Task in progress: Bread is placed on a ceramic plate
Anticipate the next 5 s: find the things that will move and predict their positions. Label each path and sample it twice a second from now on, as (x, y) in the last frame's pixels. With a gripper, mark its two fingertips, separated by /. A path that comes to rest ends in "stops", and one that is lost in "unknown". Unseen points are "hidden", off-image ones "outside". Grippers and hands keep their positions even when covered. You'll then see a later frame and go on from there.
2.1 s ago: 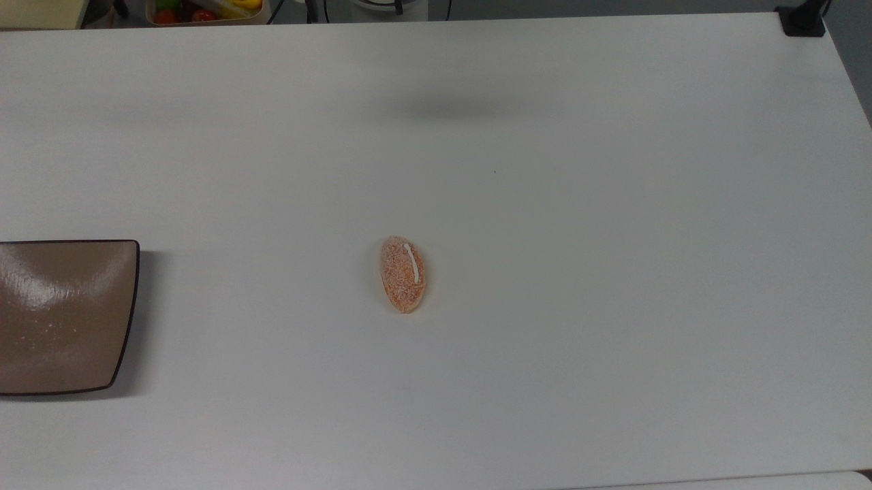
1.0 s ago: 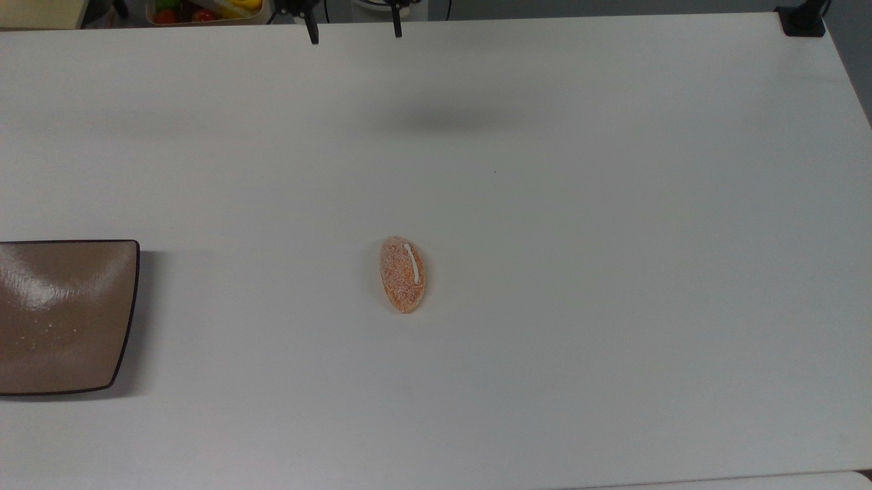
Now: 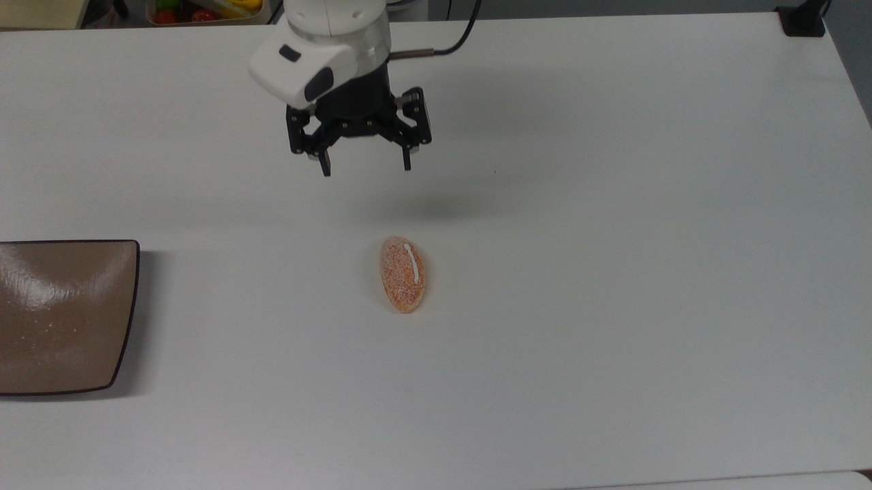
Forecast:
oval sesame bread roll: (403, 275) (403, 275) (403, 275) (403, 275) (403, 275) (403, 275) (401, 272) (395, 264) (348, 202) (279, 157) (194, 134)
gripper: (330, 168)/(403, 161) (348, 225)/(417, 218) (364, 255)/(428, 247) (374, 267)/(436, 259) (372, 271)/(432, 263) (376, 271)/(432, 263) (394, 273)/(415, 270) (392, 265)/(406, 263) (346, 202)/(361, 201) (280, 137)/(295, 135) (196, 132)/(210, 129)

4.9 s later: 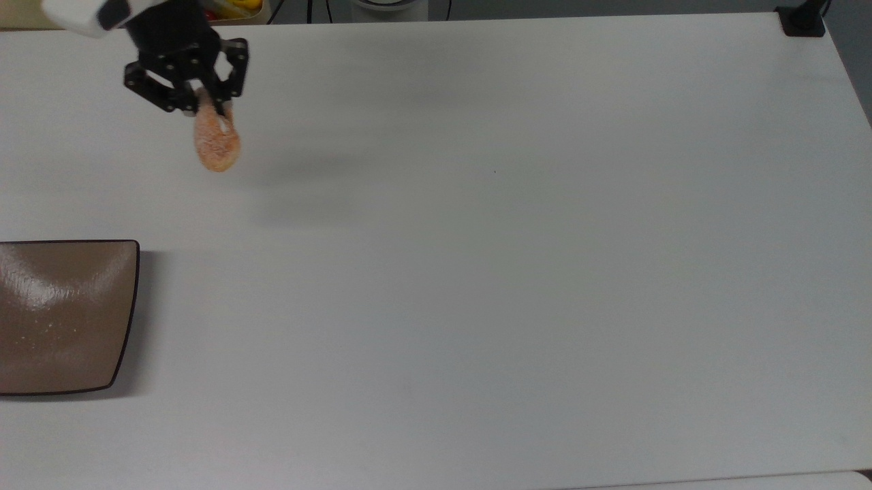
oval sesame bread roll: (215, 129) (107, 156) (30, 238) (33, 299) (54, 321) (63, 326) stops
gripper: (214, 133)/(228, 129) (110, 162)/(126, 159) (36, 238)/(52, 238) (31, 311)/(47, 312) (37, 323)/(70, 324) (19, 314)/(94, 317) outside/(82, 267) (44, 134)/(126, 123) (122, 22)/(194, 16) (236, 4)/(312, 11) (312, 13)/(387, 14)

